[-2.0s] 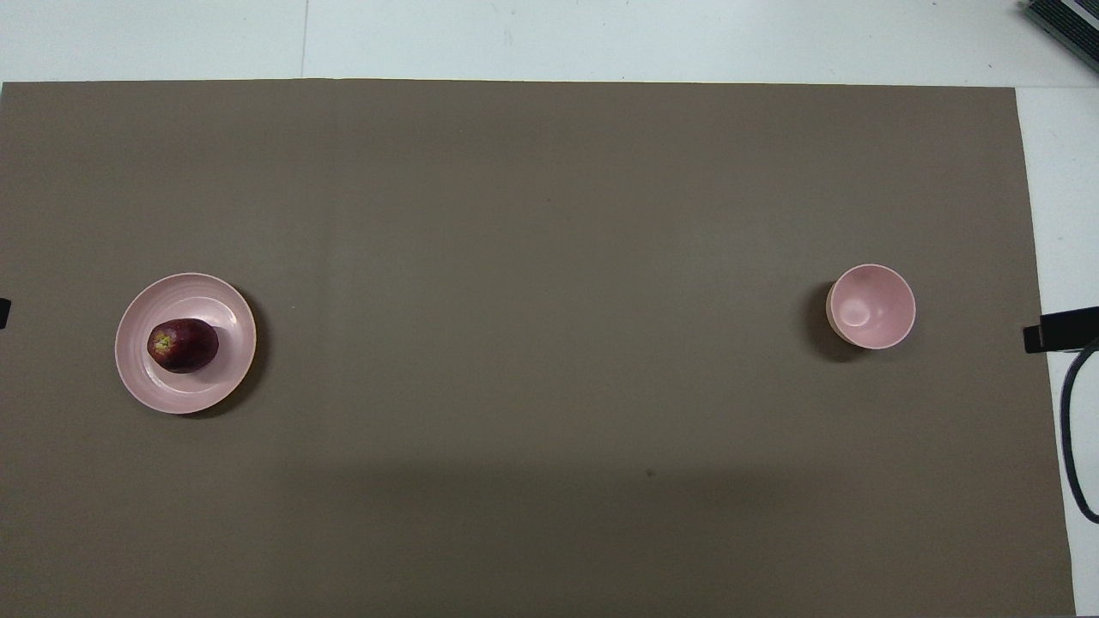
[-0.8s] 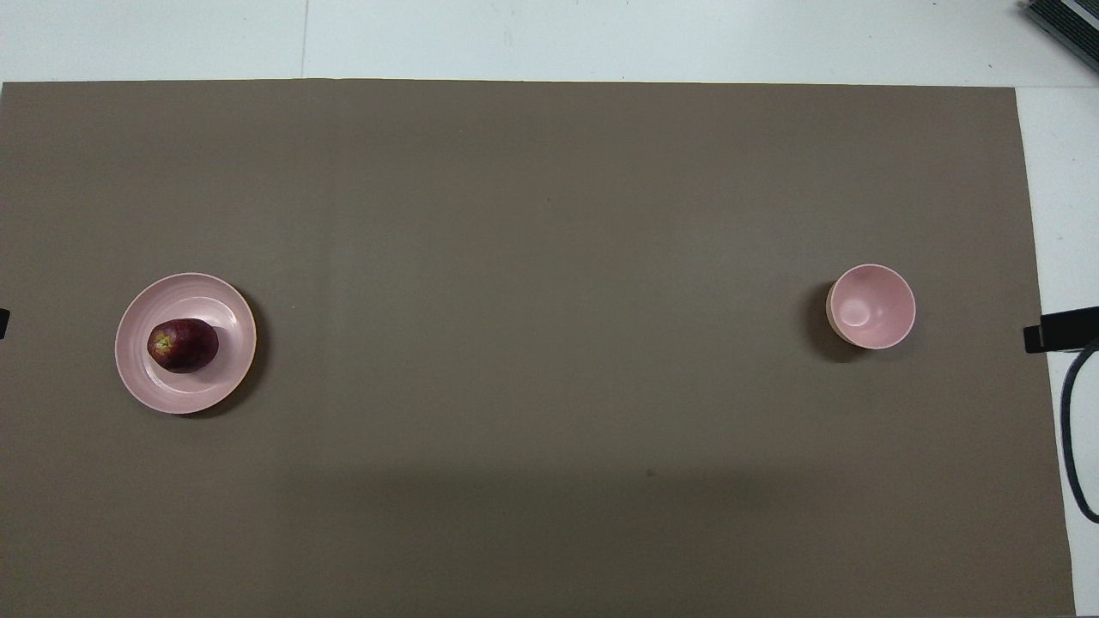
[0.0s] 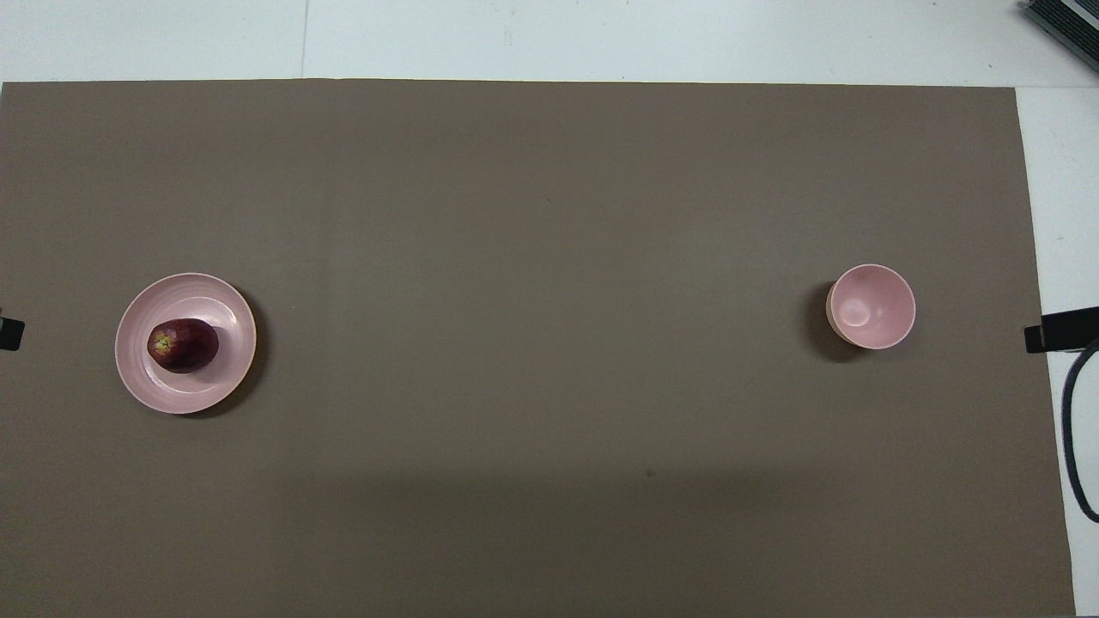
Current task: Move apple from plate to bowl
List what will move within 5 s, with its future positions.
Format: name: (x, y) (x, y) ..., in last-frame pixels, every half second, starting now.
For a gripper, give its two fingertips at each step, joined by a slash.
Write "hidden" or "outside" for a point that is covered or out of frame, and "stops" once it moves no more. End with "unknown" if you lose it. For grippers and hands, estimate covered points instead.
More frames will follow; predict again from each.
dark red apple: (182, 345) (182, 345) (182, 345) (182, 345) (182, 345) (182, 345) (182, 345) (182, 345) (182, 344) (190, 339) (252, 346)
robot's left gripper: (7, 335)/outside (8, 332)/outside (19, 328)/outside (110, 302)/(14, 295) (172, 300)/(94, 298) (196, 317)/(127, 317) (193, 336)/(128, 332) (202, 344)/(142, 340) (200, 342)/(151, 339) (226, 340)/(178, 338) (334, 335)/(299, 346)
robot's right gripper: outside/(1035, 340) outside/(1036, 340) outside/(1036, 340) outside/(1036, 340) outside/(1036, 342) outside/(1037, 342) outside/(1037, 342) outside/(1036, 342) outside/(1032, 342) outside/(1003, 340) (1039, 325)/(951, 324)

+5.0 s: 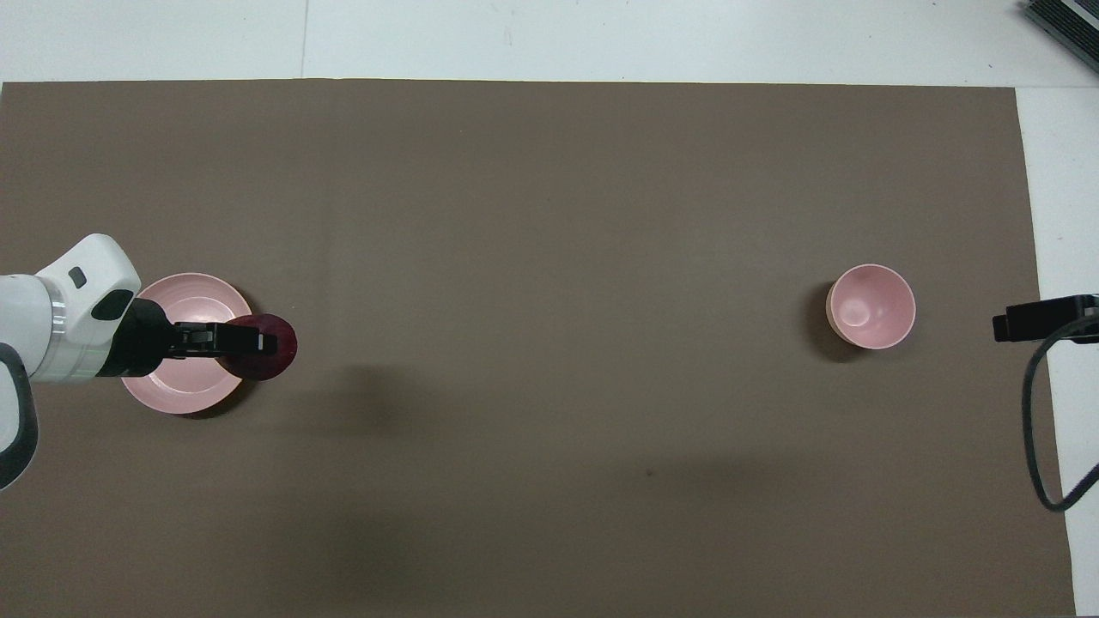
dark red apple: (258, 347) (441, 318) (535, 316) (582, 316) (591, 314) (593, 315) (596, 320) (596, 321) (598, 319) (597, 319) (608, 313)
robot's left gripper: (346, 334)/(311, 346) (466, 299)/(441, 322) (573, 300)/(547, 327) (596, 303)/(569, 330) (598, 301)/(570, 329) (600, 303)/(571, 330) stops
robot's right gripper: (1026, 324)/(941, 322) (880, 325)/(818, 295) (744, 317)/(700, 255) (694, 314)/(665, 236) (656, 345)/(619, 270) (651, 348)/(613, 272) (617, 359)/(576, 284) (621, 356)/(580, 281) (626, 346)/(590, 277) (622, 342)/(590, 279) (647, 328)/(617, 266)

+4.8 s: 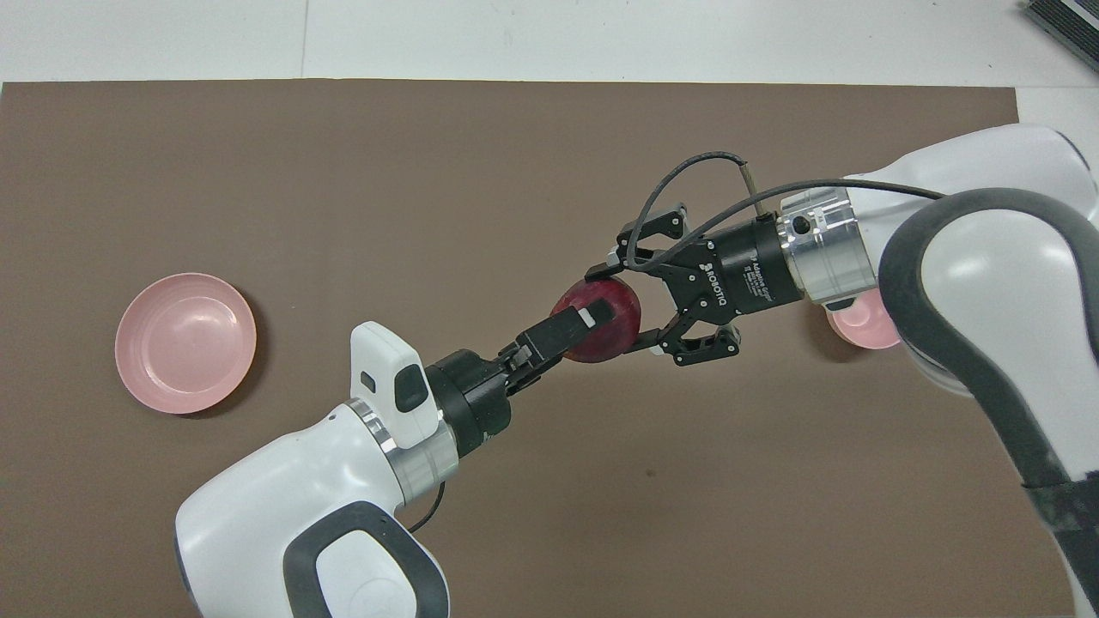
dark red apple: (596, 319) (632, 302) (639, 301) (773, 285) (878, 276) (881, 287) (880, 297) (877, 303) (875, 305) (869, 305) (865, 304)
robot's left gripper: (607, 305)/(575, 333) (605, 300)/(566, 333) (571, 284)/(527, 313) (516, 285)/(467, 306) (420, 334)/(360, 343) (261, 331)/(184, 333) (124, 298)/(21, 295) (85, 288)/outside (77, 315)/outside (75, 316)/outside (63, 306)/outside
robot's right gripper: (628, 339)/(596, 277) (659, 325)/(628, 264) (749, 305)/(705, 263) (860, 274)/(802, 261) (912, 254)/(856, 257) (913, 271)/(860, 276) (908, 274)/(856, 279) (908, 284)/(857, 288) (901, 284)/(851, 288) stops

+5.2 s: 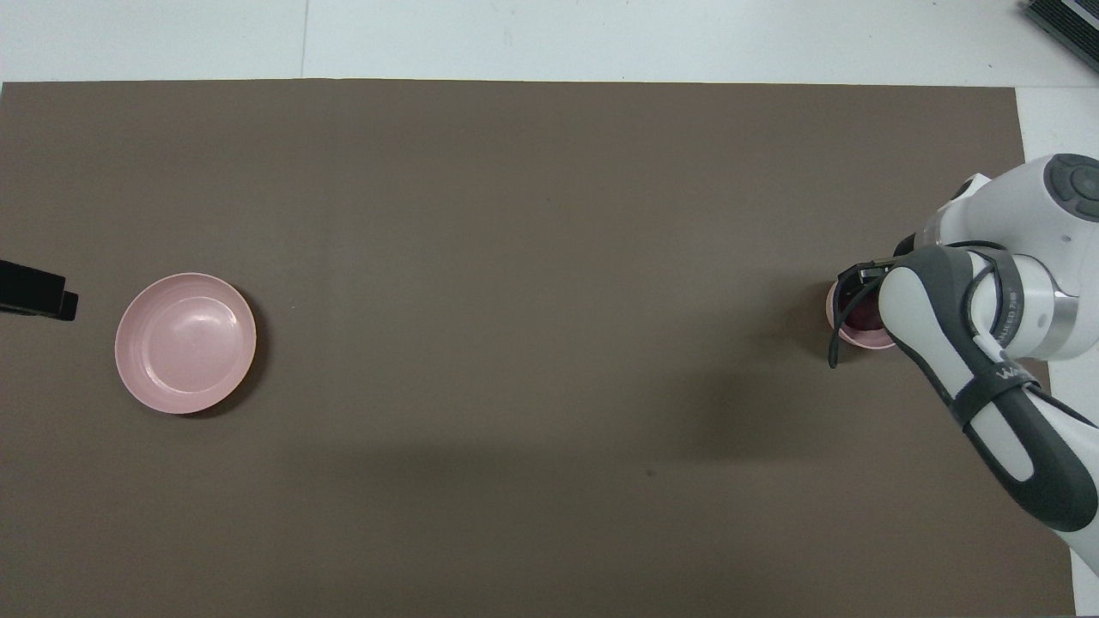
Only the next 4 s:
robot's right gripper: (894, 285)/(845, 290) (894, 285)/(845, 290) (898, 284)/(843, 290) (902, 283)/(842, 289) (917, 264)/(852, 271) (961, 270)/(882, 271) (1057, 292)/(961, 290) outside/(1026, 330) outside/(1011, 338)

